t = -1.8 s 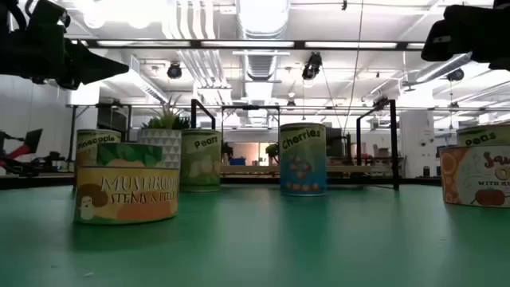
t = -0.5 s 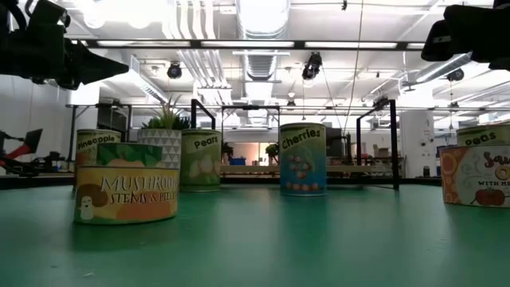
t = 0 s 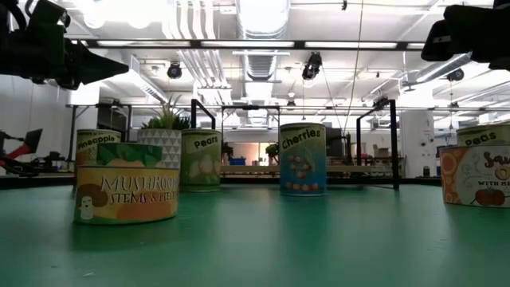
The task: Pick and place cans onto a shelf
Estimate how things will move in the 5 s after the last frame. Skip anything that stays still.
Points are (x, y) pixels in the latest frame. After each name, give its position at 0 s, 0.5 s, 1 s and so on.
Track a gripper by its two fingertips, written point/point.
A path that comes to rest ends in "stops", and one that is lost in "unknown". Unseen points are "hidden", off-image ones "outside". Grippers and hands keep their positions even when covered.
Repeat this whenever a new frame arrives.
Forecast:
robot's left gripper: (126, 69)/(126, 69) (126, 69)/(126, 69) (126, 69)/(126, 69) (126, 69)/(126, 69) (126, 69)/(126, 69) (126, 69)/(126, 69) (126, 64)/(126, 64) (117, 12)/(117, 12) outside outside outside
robot's right gripper: (441, 23)/(441, 23) (441, 23)/(441, 23) (441, 23)/(441, 23) (441, 23)/(441, 23) (441, 23)/(441, 23) (441, 23)/(441, 23) (439, 11)/(439, 11) outside (366, 46)/(366, 47) (321, 24)/(321, 24) (324, 71)/(324, 71)

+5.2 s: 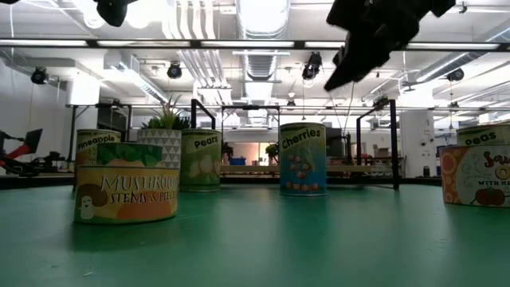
blue cherries can: (303, 159) (303, 159) (303, 159) (303, 159) (303, 159) (302, 159) (299, 157) (294, 148) (277, 128) (265, 124) (261, 133)
robot's right gripper: (326, 90)/(326, 90) (300, 107)/(300, 107) (283, 103)/(282, 106) (318, 90)/(311, 105) (344, 135)/(335, 143) (312, 126)/(310, 134) (311, 126)/(308, 132) (304, 120)/(302, 126) (275, 96)/(277, 102) (263, 103)/(268, 108) (264, 118)/(270, 121)

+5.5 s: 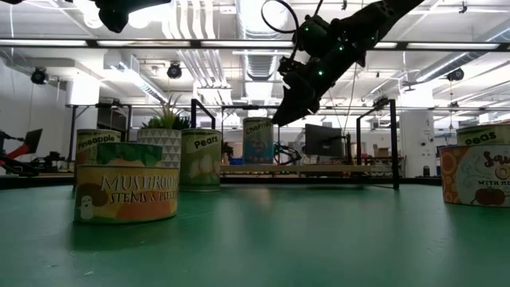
blue cherries can: (258, 141) (256, 141) (243, 141) (235, 141) (234, 141) (234, 141) (228, 141) stops
robot's left gripper: outside outside outside outside outside outside outside outside (154, 56)/(154, 56) (155, 119)/(155, 119) (165, 135)/(165, 135)
robot's right gripper: (275, 123)/(280, 126) (278, 131)/(280, 132) (266, 134)/(266, 134) (256, 134)/(256, 134) (251, 131)/(252, 131) (255, 131)/(255, 131) (245, 118)/(245, 118) (244, 101)/(245, 101) (256, 96)/(256, 96) (242, 140)/(243, 140) (230, 148)/(237, 148)

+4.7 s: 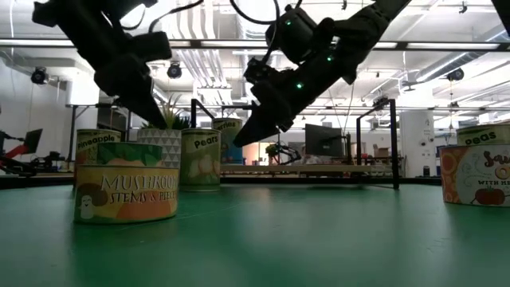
green pears can: (200, 160) (200, 160) (199, 160) (199, 156) (236, 132) (272, 114) (272, 126) (271, 139) (271, 143) (270, 143) (263, 143)
robot's left gripper: (163, 128)/(163, 128) (168, 138)/(168, 138) (174, 142)/(174, 142) (175, 140)/(175, 140) (171, 123)/(171, 123) (169, 86)/(169, 86) (169, 85)/(169, 85) (170, 84)/(170, 84) (170, 84)/(170, 84) (170, 84)/(170, 84) (173, 80)/(173, 80)
robot's right gripper: (237, 143)/(240, 144) (221, 157)/(231, 156) (198, 157)/(208, 156) (196, 145)/(202, 149) (236, 118)/(244, 125) (273, 112)/(287, 114) (266, 130)/(280, 133) (265, 140)/(282, 142) (296, 124)/(308, 126) (295, 141)/(296, 141) (281, 138)/(281, 138)

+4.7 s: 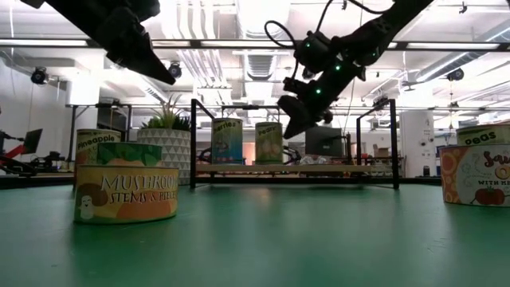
green pears can: (269, 143) (260, 143) (250, 143) (243, 143) (236, 143) (234, 143) (232, 143) (230, 143) stops
robot's right gripper: (284, 138)/(284, 138) (283, 142)/(283, 142) (268, 136)/(268, 136) (262, 133)/(262, 133) (250, 136)/(250, 136) (245, 130)/(246, 130) (245, 129)/(245, 129) (247, 136)/(247, 136) (242, 129)/(242, 129) (255, 94)/(255, 94) (272, 70)/(272, 71)

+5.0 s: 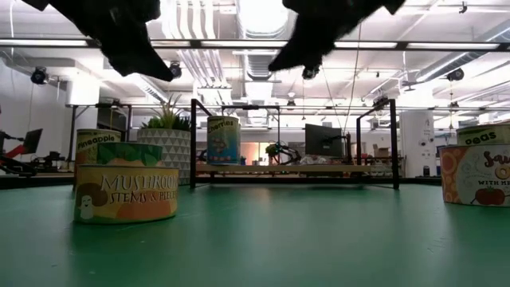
short dark green fruit can: (129, 173) (129, 173) (129, 173) (140, 171) (152, 168) (168, 161) (210, 135) (264, 131) (267, 142) (270, 149) (270, 151)
robot's left gripper: (169, 78)/(169, 78) (61, 95)/(61, 95) (57, 171)/(57, 171) (107, 193)/(107, 193) (126, 185)/(126, 185) (128, 184)/(128, 184) (150, 104)/(150, 104) (181, 16)/(181, 16) (182, 10)/(182, 10) stops
robot's right gripper: (272, 70)/(272, 71) (292, 109)/(292, 109) (279, 102)/(277, 106) (237, 127)/(235, 134) (187, 160)/(186, 164) (175, 152)/(174, 155) (224, 112)/(220, 119) (268, 126)/(273, 129) (265, 138)/(271, 139) (270, 143)/(277, 143) (284, 110)/(290, 115)

